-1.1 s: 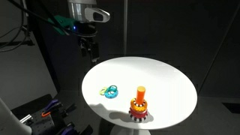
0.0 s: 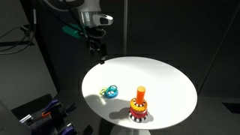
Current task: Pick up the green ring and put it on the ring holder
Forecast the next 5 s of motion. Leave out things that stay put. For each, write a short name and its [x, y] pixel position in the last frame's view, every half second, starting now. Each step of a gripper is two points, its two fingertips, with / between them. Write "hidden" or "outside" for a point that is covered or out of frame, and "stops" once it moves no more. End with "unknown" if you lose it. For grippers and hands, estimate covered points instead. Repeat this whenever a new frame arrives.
gripper: [102, 64]/[93, 58] [110, 71]/[101, 65] [113, 73]/[105, 67] [113, 74]/[105, 68] [115, 80]/[107, 74] [117, 85]/[109, 79] [117, 88]/[109, 82] [117, 89]/[109, 84] [117, 90]/[109, 86] [117, 91]/[109, 86] [117, 92]/[110, 88]

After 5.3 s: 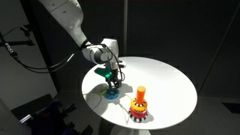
dark green ring: [113, 90] [116, 86] [118, 82] [121, 79] [125, 79] [129, 81] [133, 85] [137, 88] [140, 89] [140, 91] [139, 96]
gripper: [117, 92]/[111, 88] [119, 90]/[113, 87] [122, 85]/[116, 81] [124, 83]/[118, 79] [129, 84]/[123, 79] [133, 86]/[127, 80] [137, 92]/[131, 85] [142, 94]/[135, 86] [145, 95]/[138, 88] [144, 97]/[137, 89] [140, 97]/[133, 86]

